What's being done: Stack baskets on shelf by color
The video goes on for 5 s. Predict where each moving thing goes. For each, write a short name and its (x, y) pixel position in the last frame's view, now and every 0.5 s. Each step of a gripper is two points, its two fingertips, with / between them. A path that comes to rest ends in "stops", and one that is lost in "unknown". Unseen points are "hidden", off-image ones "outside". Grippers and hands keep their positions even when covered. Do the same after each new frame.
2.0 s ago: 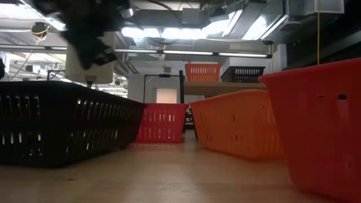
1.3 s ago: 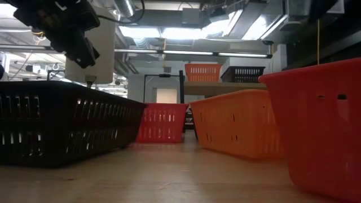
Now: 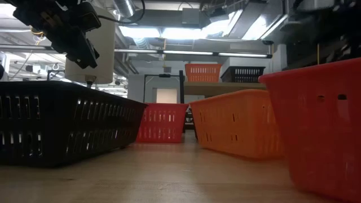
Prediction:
red plastic basket: hidden hidden hidden hidden hidden hidden hidden hidden (334, 30) (275, 13) (279, 41)
robot's right gripper: outside outside outside outside outside outside outside outside outside outside (297, 28)/(297, 28)

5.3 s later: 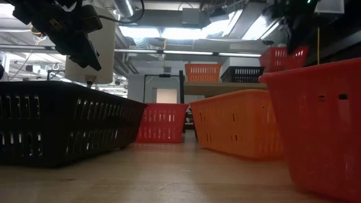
red plastic basket: (284, 61) (284, 70) (285, 75) stops
robot's right gripper: (293, 53)/(293, 53) (291, 66)/(291, 66) (292, 70)/(290, 69) (289, 56)/(287, 56) (311, 23)/(309, 30) (295, 49)/(294, 49) (269, 46)/(271, 45) (283, 64)/(284, 63) (294, 68)/(294, 67) (300, 67)/(299, 66) (299, 67)/(298, 67)

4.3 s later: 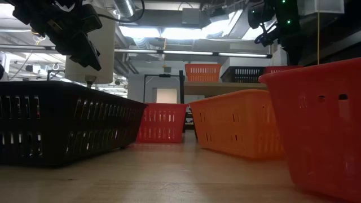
robot's left gripper: (100, 67)/(100, 67) (100, 67)/(100, 67) (100, 67)/(100, 67) (100, 67)/(100, 67) (100, 67)/(100, 67) (100, 67)/(100, 67) (100, 67)/(100, 67) (100, 67)/(100, 67) (100, 67)/(100, 67) (100, 67)/(100, 67) (134, 16)/(134, 16)
robot's right gripper: (300, 67)/(299, 66) (299, 67)/(298, 67) (299, 67)/(298, 67) (295, 68)/(295, 67) (293, 74)/(293, 72) (303, 71)/(303, 70) (295, 69)/(295, 68) (293, 36)/(294, 39) (312, 65)/(310, 70) (315, 98)/(308, 99) (291, 73)/(286, 74)

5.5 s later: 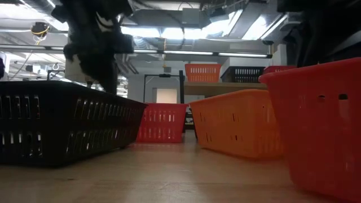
red plastic basket: (160, 123) (200, 120) (229, 122) (235, 123) (235, 123) (234, 123) stops
orange plastic basket: (248, 124) (261, 125) (275, 126) (278, 126) (278, 126) (277, 126) stops
red plastic basket: (328, 129) (332, 130) (336, 130) stops
black plastic basket: hidden hidden hidden hidden hidden hidden (276, 106) (271, 64) (256, 32) (247, 28) (244, 38)
robot's left gripper: (116, 100)/(116, 100) (173, 118)/(173, 118) (171, 106)/(171, 106) (129, 86)/(129, 86) (112, 98)/(112, 98) (105, 98)/(105, 98) (108, 95)/(108, 95) (109, 96)/(109, 96) (109, 96)/(109, 96) (102, 103)/(102, 103) (114, 103)/(114, 103)
robot's right gripper: (308, 67)/(302, 70) (318, 63)/(311, 66) (334, 73)/(327, 75) (322, 103)/(315, 102) (321, 109)/(314, 107) (320, 133)/(314, 130) (316, 128)/(316, 127) (305, 69)/(305, 69) (271, 32)/(271, 32) (263, 37)/(263, 37) (250, 42)/(250, 42)

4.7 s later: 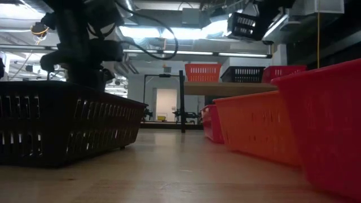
black plastic basket: (246, 27) (243, 46) (243, 60) (242, 67) (241, 69) (249, 72) stops
robot's left gripper: (100, 109)/(100, 109) (116, 103)/(116, 103) (116, 103)/(116, 103) (116, 102)/(116, 102) (116, 102)/(116, 102) (116, 102)/(116, 102) (118, 101)/(118, 101) stops
robot's right gripper: (257, 34)/(257, 34) (250, 49)/(250, 49) (252, 62)/(252, 62) (256, 63)/(256, 63) (250, 62)/(249, 62) (262, 59)/(261, 60) (248, 65)/(247, 65) (233, 81)/(233, 80) (234, 78)/(234, 77) (232, 70)/(232, 69) (260, 49)/(259, 51)

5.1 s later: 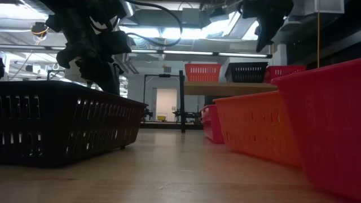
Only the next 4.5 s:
red plastic basket: (231, 123) (231, 123) (231, 123) (231, 123) (231, 123) (231, 123) (231, 123) (231, 123) (236, 122) (240, 122)
orange plastic basket: (275, 127) (275, 127) (275, 127) (275, 127) (275, 127) (275, 127) (276, 127) (276, 127) (282, 127) (287, 127)
black plastic basket: (61, 122) (61, 122) (61, 122) (61, 122) (61, 122) (74, 123) (121, 125) (135, 118) (168, 121) (188, 125)
robot's left gripper: (119, 101)/(119, 101) (119, 101)/(119, 101) (119, 101)/(119, 101) (119, 101)/(119, 101) (77, 98)/(77, 98) (4, 110)/(4, 110) (155, 75)/(155, 75) (152, 111)/(152, 111) (188, 145)/(188, 145) (190, 114)/(190, 114)
robot's right gripper: (262, 48)/(261, 50) (267, 63)/(265, 65) (264, 71)/(263, 72) (261, 71)/(260, 71) (284, 43)/(281, 46) (327, 1)/(322, 9) outside outside outside outside

